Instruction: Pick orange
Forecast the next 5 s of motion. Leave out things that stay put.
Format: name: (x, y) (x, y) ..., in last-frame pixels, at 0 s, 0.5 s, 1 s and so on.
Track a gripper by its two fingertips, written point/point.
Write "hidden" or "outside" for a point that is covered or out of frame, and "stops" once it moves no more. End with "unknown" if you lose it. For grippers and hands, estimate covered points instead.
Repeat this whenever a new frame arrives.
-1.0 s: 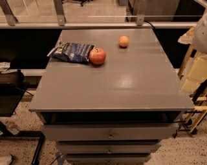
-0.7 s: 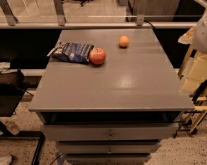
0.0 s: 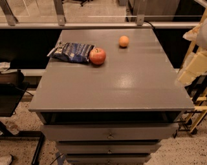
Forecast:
robot gripper with yellow fingers: (178, 84)/(184, 37) (166, 68)/(182, 32) (159, 63)/(177, 32) (151, 54)/(171, 27) (142, 49)/(163, 26) (132, 48)/(150, 29) (131, 48)/(149, 29) (125, 47)/(142, 29) (118, 47)/(134, 30) (114, 48)/(129, 31) (112, 47)/(127, 31)

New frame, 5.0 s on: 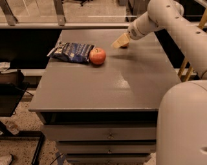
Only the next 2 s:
orange: (124, 41) (124, 41) (122, 43) (124, 42) (131, 38)
robot gripper with yellow fingers: (112, 47)/(127, 31) (112, 46)/(125, 32) (115, 46)/(120, 37) (118, 44)/(122, 37) (126, 40)/(130, 34)

